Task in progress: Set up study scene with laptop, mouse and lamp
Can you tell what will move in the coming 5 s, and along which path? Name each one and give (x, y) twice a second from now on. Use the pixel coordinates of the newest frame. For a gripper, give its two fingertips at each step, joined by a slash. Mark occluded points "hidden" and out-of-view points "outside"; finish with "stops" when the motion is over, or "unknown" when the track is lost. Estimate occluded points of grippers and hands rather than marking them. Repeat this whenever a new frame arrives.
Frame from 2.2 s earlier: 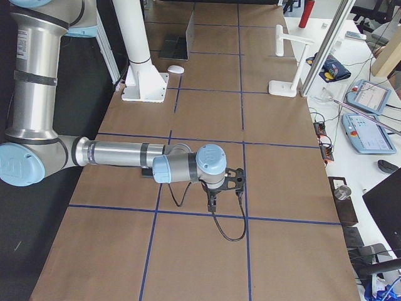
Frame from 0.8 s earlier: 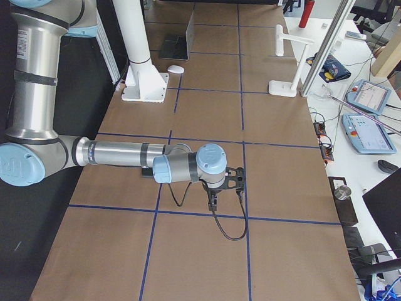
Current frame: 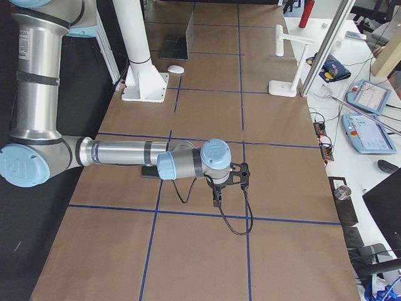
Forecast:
robot's left gripper: outside outside outside outside (193, 2)/(202, 6) (187, 14)/(198, 17) (185, 15)/(196, 18) (183, 17)/(194, 21) (182, 21)/(193, 25) (182, 22)/(191, 25) (187, 22)/(188, 23)

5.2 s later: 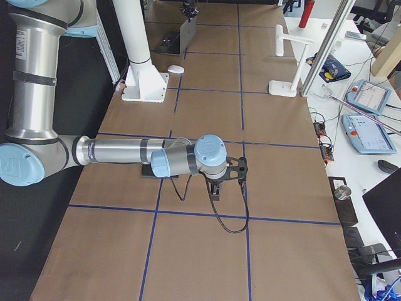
grey laptop: (178, 38) (194, 39) (209, 43) (221, 50) (227, 61) (232, 70) (232, 75) (232, 80) stops
robot's left gripper: (188, 20)/(189, 20) (201, 17)/(202, 18) (221, 22)/(222, 22) (234, 29)/(234, 29) (243, 37)/(244, 37) (243, 47)/(244, 47) (242, 55)/(242, 55) (245, 60)/(246, 60) (243, 61)/(247, 60) (238, 57)/(252, 56) (231, 46)/(245, 46)

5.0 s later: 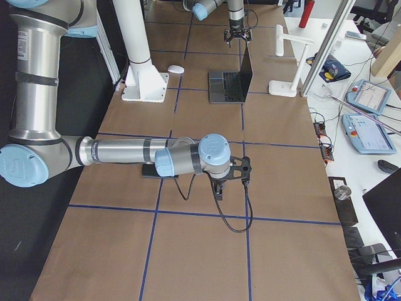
black mouse pad: (161, 169) (161, 169) (161, 169) (161, 169) (161, 169) (161, 169) (161, 169) (161, 169) (162, 168) (163, 168) (177, 153)
robot's left gripper: (230, 45)/(244, 45) (218, 37)/(229, 40) (207, 34)/(216, 38) (197, 34)/(204, 40) (195, 35)/(201, 40) stops
robot's right gripper: (222, 171)/(221, 193) (223, 168)/(221, 190) (218, 161)/(216, 181) (198, 156)/(195, 174) (179, 155)/(176, 172) (167, 160)/(164, 176) (162, 165)/(159, 181) (159, 168)/(157, 184) (159, 174)/(158, 180) (159, 174)/(159, 174) (170, 160)/(170, 161)

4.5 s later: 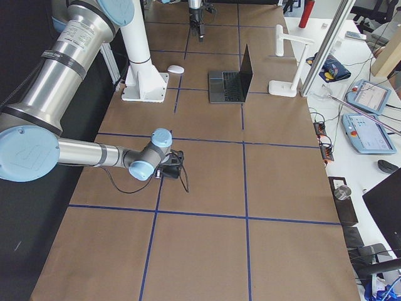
black mouse pad: (163, 168) (178, 151) (194, 136) (211, 121) (223, 111) (224, 112) stops
robot's left gripper: (194, 35)/(200, 41) (194, 36)/(200, 41) (195, 36)/(201, 41) (195, 36)/(201, 41) (195, 35)/(201, 41) (195, 35)/(201, 41) (195, 35)/(201, 41) (194, 36)/(200, 41) (190, 39)/(193, 45) (181, 46)/(181, 53) (176, 55)/(175, 63)
robot's right gripper: (159, 173)/(159, 174) (171, 159)/(171, 159) (188, 138)/(188, 138) (207, 120)/(207, 120) (220, 116)/(221, 116) (224, 117)/(224, 117) (224, 115)/(225, 118) (226, 110)/(228, 123) (233, 108)/(232, 122) (236, 114)/(238, 128) (242, 129)/(246, 143)

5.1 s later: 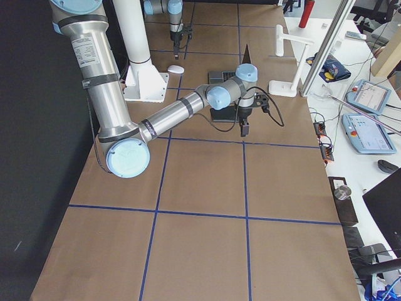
white computer mouse: (175, 70) (175, 70) (175, 70) (175, 70) (177, 68) (183, 64) (199, 72) (208, 83) (216, 94) (222, 103) (223, 106)
robot's left gripper: (176, 56)/(175, 64) (175, 63)/(174, 71) (175, 65)/(173, 72) (174, 66)/(173, 72) (175, 65)/(174, 70) (180, 62)/(179, 67) (196, 68)/(196, 73) (211, 82)/(211, 87) (217, 96)/(219, 102) (221, 101)/(223, 107) (222, 103)/(224, 109)
robot's right gripper: (242, 130)/(247, 144) (245, 136)/(250, 151) (245, 137)/(250, 152) (245, 138)/(250, 152) (245, 138)/(250, 153) (244, 139)/(249, 154) (239, 145)/(244, 161) (234, 152)/(240, 170) stops

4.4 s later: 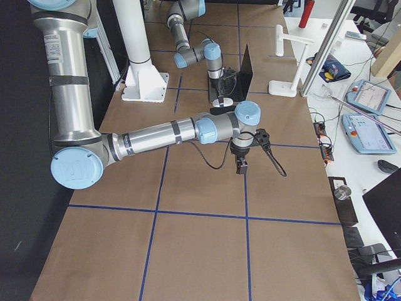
robot's left gripper: (221, 100)/(222, 107) (222, 103)/(224, 109) (222, 101)/(224, 110) (225, 98)/(227, 106) (221, 81)/(224, 89) (212, 62)/(213, 69) (211, 46)/(210, 52) (215, 33)/(213, 40) (222, 19)/(219, 25) (224, 3)/(222, 9) outside
robot's right gripper: (233, 154)/(239, 172) (233, 154)/(238, 172) (233, 154)/(238, 172) (233, 154)/(239, 172) (235, 156)/(240, 174) (233, 161)/(238, 179) (226, 176)/(229, 196) (219, 192)/(220, 214) (217, 194)/(217, 217) stops

